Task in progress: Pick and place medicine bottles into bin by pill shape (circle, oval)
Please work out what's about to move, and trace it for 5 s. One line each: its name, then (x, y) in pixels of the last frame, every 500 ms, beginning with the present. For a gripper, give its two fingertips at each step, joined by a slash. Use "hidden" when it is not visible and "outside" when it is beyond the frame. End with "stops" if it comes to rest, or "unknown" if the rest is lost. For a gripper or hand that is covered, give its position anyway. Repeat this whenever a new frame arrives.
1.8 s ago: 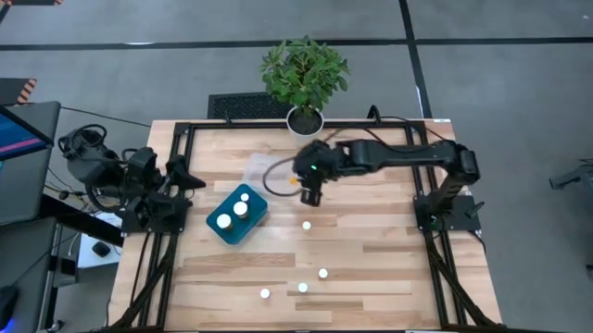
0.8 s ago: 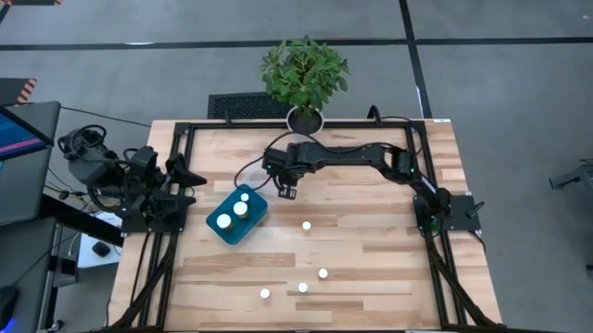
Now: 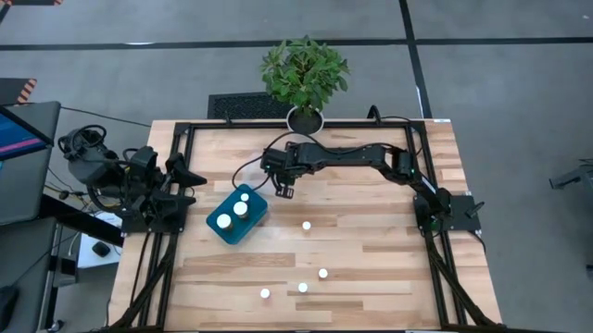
robot's right gripper: (282, 177)/(284, 169) (279, 176)/(280, 168) (282, 176)/(283, 169) (284, 178)/(286, 171) (283, 180)/(285, 173) (286, 182)/(288, 173) (285, 183)/(288, 171) (279, 180)/(282, 167) (283, 166)/(287, 150) (336, 176)/(342, 157) (365, 215)/(371, 195)

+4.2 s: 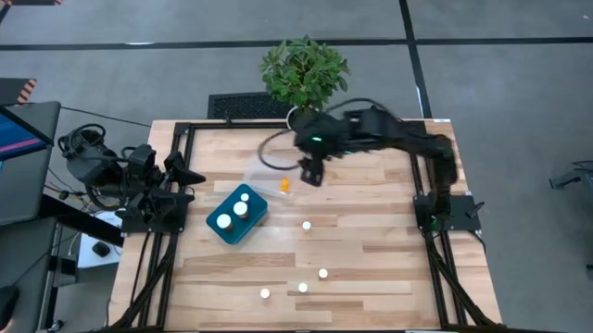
robot's left gripper: (205, 179)/(195, 197) (205, 180)/(195, 197) (209, 179)/(200, 196) (210, 171)/(205, 186) (209, 163)/(207, 177) (206, 151)/(208, 163) (204, 148)/(207, 159) (203, 147)/(206, 157) (203, 146)/(206, 155) (206, 151)/(208, 163) (208, 156)/(209, 173)
robot's right gripper: (300, 163)/(305, 147) (352, 193)/(358, 173) (368, 223)/(375, 204) (362, 239)/(366, 221) (364, 242)/(361, 224) (370, 224)/(365, 205) (364, 210)/(359, 192) (358, 208)/(351, 192) (350, 204)/(346, 187) (319, 224)/(317, 208) (301, 235)/(299, 220)

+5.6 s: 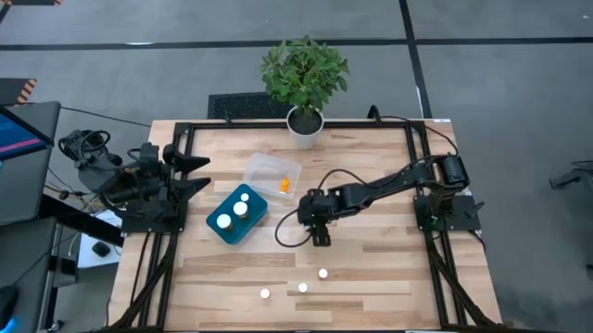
small white-capped pill bottle: (307, 227) hidden hidden (282, 165) hidden hidden hidden hidden hidden hidden (281, 169)
robot's right gripper: (306, 232)/(304, 218) (306, 231)/(305, 223) (305, 229)/(304, 222) (282, 174)/(283, 167) (269, 171)/(271, 165) (273, 174)/(275, 168) (274, 175)/(275, 168) (277, 176)/(279, 170) (279, 175)/(281, 168) (279, 176)/(282, 164) (293, 176)/(296, 162)

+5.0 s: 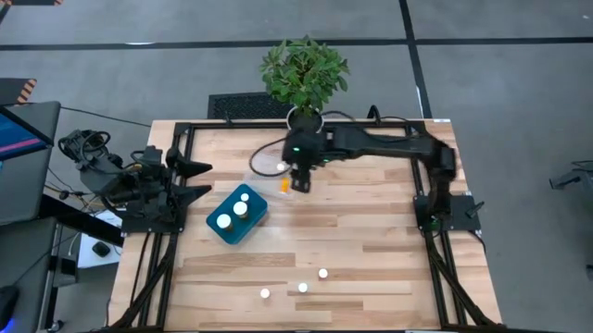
robot's right gripper: (290, 175)/(293, 161) (339, 218)/(343, 202) (335, 273)/(336, 255) (322, 285)/(320, 267) (319, 287)/(318, 271) (318, 283)/(317, 266) (321, 284)/(320, 268) (321, 280)/(320, 272) (321, 280)/(320, 272) (320, 279)/(320, 272) (317, 269)/(316, 261)

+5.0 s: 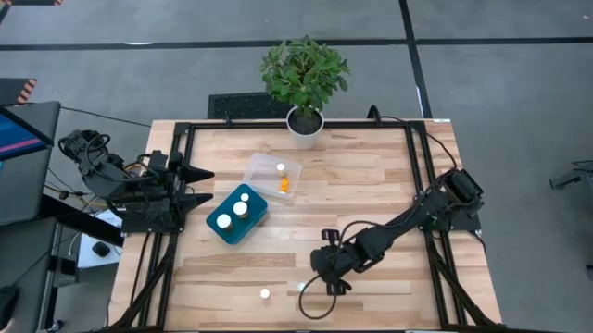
robot's right gripper: (318, 270)/(317, 262) (310, 240)/(310, 232) (272, 220)/(272, 213) (255, 207)/(255, 200) stops

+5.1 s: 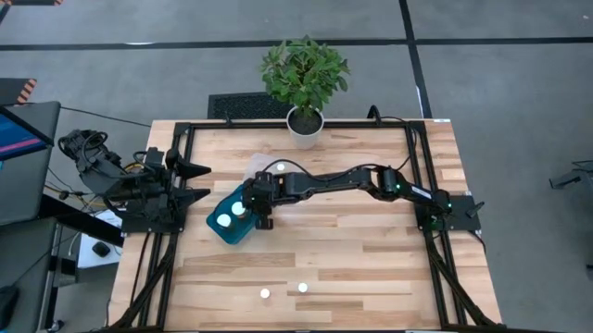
robot's left gripper: (211, 170)/(210, 191) (211, 170)/(210, 191) (211, 170)/(210, 190) (212, 173)/(210, 194) (214, 178)/(213, 198) (217, 181)/(216, 201) (217, 181)/(216, 201) (217, 181)/(216, 201) (216, 179)/(214, 200) (208, 167)/(208, 186) (203, 156)/(205, 173)
robot's right gripper: (253, 207)/(253, 201) (253, 209)/(253, 198) (252, 203)/(252, 190) (297, 238)/(295, 223) (298, 296)/(295, 281) (303, 296)/(301, 281) (299, 294)/(298, 281) (297, 287)/(296, 279) (282, 223)/(282, 215) (272, 169)/(275, 162) (263, 170)/(265, 163)

